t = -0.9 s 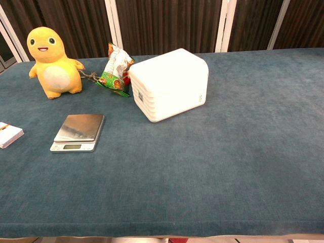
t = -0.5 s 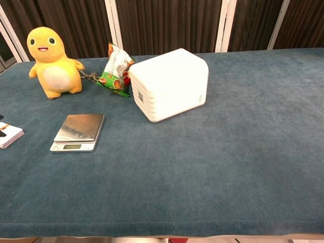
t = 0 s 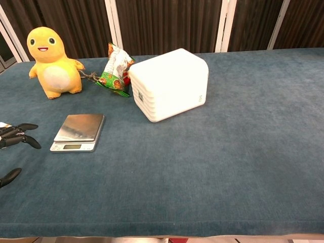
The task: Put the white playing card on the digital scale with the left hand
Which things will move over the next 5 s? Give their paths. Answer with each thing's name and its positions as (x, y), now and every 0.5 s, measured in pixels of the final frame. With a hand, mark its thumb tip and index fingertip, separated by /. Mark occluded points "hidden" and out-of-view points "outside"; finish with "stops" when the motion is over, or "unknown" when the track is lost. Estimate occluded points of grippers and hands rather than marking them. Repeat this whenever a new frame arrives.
white playing card deck: (6, 135) (6, 135) (6, 135) (6, 135) (6, 135) (6, 135) (6, 135) (5, 135) (6, 132) (11, 122) (40, 110)
left robot hand: (21, 169)/(40, 148) (36, 168)/(54, 147) (39, 168)/(58, 147) (38, 169)/(57, 148) (35, 161)/(54, 136) (22, 145)/(39, 115) (5, 146)/(21, 115) (0, 147)/(15, 124) (0, 143)/(15, 124) (5, 133)/(20, 114) (36, 121)/(50, 99)

